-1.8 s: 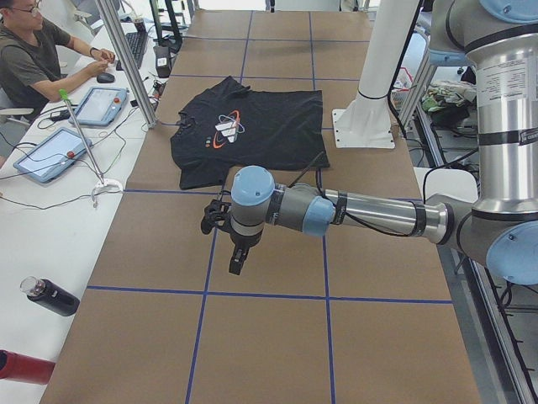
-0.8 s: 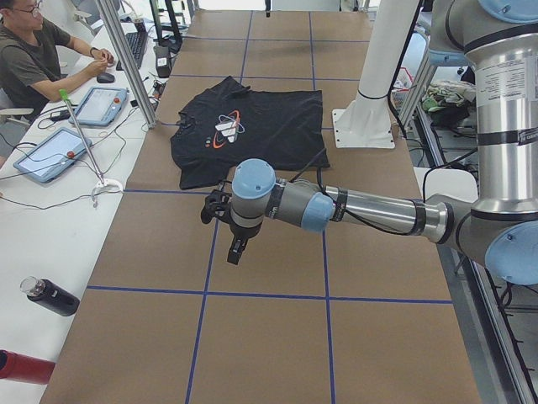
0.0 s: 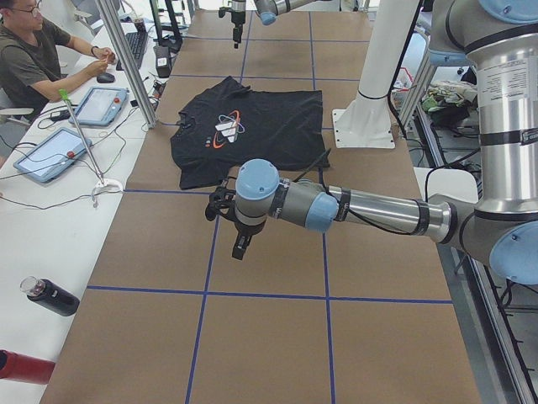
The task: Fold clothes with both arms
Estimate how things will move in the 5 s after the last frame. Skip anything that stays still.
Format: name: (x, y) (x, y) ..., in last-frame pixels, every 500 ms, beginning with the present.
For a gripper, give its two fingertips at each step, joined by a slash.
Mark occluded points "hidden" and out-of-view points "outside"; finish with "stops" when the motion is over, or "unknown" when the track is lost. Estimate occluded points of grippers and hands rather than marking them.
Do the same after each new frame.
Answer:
robot's left gripper: (240, 253)/(251, 226) (241, 253)/(251, 225) (241, 253)/(251, 225) (241, 252)/(251, 225) (241, 253)/(251, 225) (241, 253)/(251, 225) (240, 252)/(251, 225) (240, 250)/(251, 223) (240, 250)/(250, 222) (234, 244)/(245, 217) (198, 218)/(210, 193)
robot's right gripper: (237, 49)/(240, 43) (230, 67)/(231, 61) (230, 77)/(230, 72) (229, 78)/(229, 74) (230, 78)/(229, 74) (230, 78)/(230, 76) (229, 77)/(229, 77) (225, 86)/(225, 86) (222, 100)/(222, 100) (222, 104)/(223, 102) (229, 97)/(232, 92)

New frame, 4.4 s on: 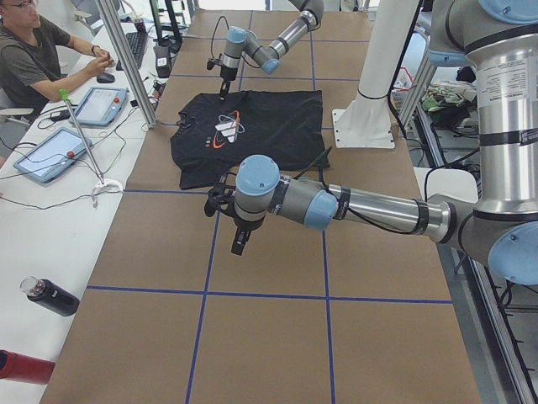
robot's left gripper: (238, 247)/(249, 220) (208, 224)/(219, 198) (182, 206)/(195, 184) (177, 195)/(189, 177) (176, 188)/(183, 176) (178, 187)/(182, 179) (179, 189)/(183, 182) (180, 190)/(183, 182) (180, 190)/(183, 183) (181, 189)/(183, 184) (183, 185)/(183, 185)
robot's right gripper: (222, 104)/(223, 103) (226, 100)/(229, 95) (240, 88)/(242, 83) (249, 81)/(250, 77) stops

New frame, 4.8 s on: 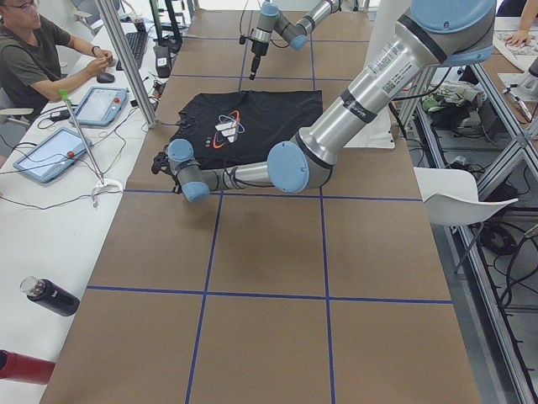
robot's left gripper: (182, 187)/(183, 186) (183, 177)/(183, 177) (193, 155)/(193, 155) (201, 134)/(201, 134) (209, 124)/(209, 124) (211, 126)/(212, 121) (223, 123)/(224, 103) (233, 127)/(234, 106) (234, 131)/(235, 110) stops
robot's right gripper: (252, 80)/(253, 76) (252, 80)/(253, 76) (252, 80)/(253, 76) (252, 80)/(253, 76) (252, 80)/(253, 77) (252, 81)/(253, 77) (255, 83)/(260, 80) (285, 89)/(292, 84) (308, 91)/(315, 85) (316, 91)/(323, 86) (318, 94)/(323, 89)

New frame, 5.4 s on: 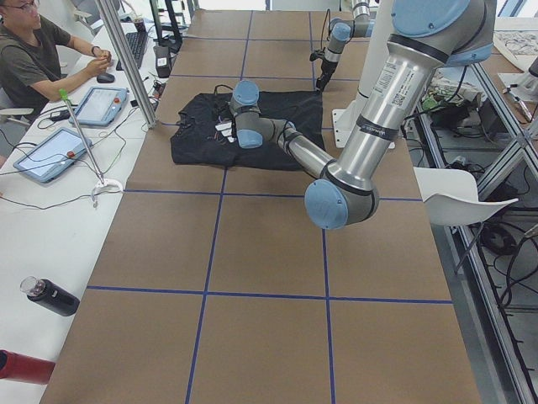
robot's left gripper: (233, 133)/(234, 112) (234, 134)/(233, 114) (257, 142)/(250, 123) (303, 151)/(292, 136) (327, 167)/(316, 154) (331, 170)/(322, 160) (331, 170)/(324, 162) (331, 169)/(324, 161) (328, 166)/(327, 164) (328, 155)/(328, 155) (338, 140)/(338, 140)
robot's right gripper: (317, 94)/(322, 90) (319, 91)/(319, 91) (319, 89)/(319, 89) (319, 89)/(319, 89) (319, 89)/(319, 89) (319, 89)/(319, 89) (319, 89)/(319, 89) (319, 89)/(319, 89) (319, 89)/(319, 89) (320, 89)/(320, 88) (326, 81)/(327, 81)

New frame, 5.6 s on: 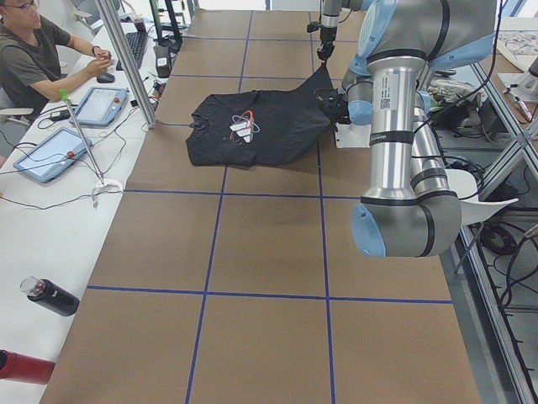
black printed T-shirt: (261, 125) (253, 126) (245, 127) (239, 127) (234, 126) (232, 126) stops
robot's left gripper: (333, 123)/(333, 123) (302, 115)/(302, 114) (264, 129)/(264, 129) (239, 141)/(239, 141) (218, 149)/(218, 149) (201, 153)/(201, 153) (192, 156)/(192, 156) (191, 160)/(191, 160) (191, 162)/(188, 158) (188, 158)/(181, 146) (188, 156)/(181, 144)
robot's right gripper: (324, 69)/(324, 69) (297, 69)/(297, 69) (270, 64)/(270, 64) (246, 65)/(246, 65) (233, 70)/(233, 70) (227, 74)/(228, 74) (223, 77)/(223, 77) (220, 79)/(220, 79) (213, 81)/(218, 79) (219, 82)/(229, 78) (242, 83)/(253, 81)

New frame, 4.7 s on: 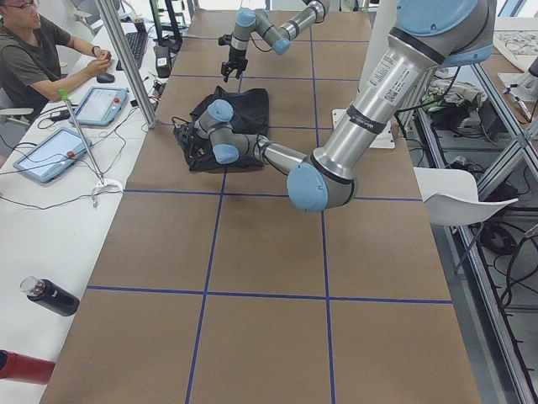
robot's right gripper: (227, 82)/(238, 79) (247, 85)/(258, 82) (259, 90)/(270, 89) (266, 92)/(275, 90) (266, 94)/(275, 92) (268, 94)/(272, 93) (272, 89)/(272, 89) (279, 80)/(279, 80) (270, 88)/(274, 87) (263, 92)/(275, 89) (258, 96)/(269, 93)

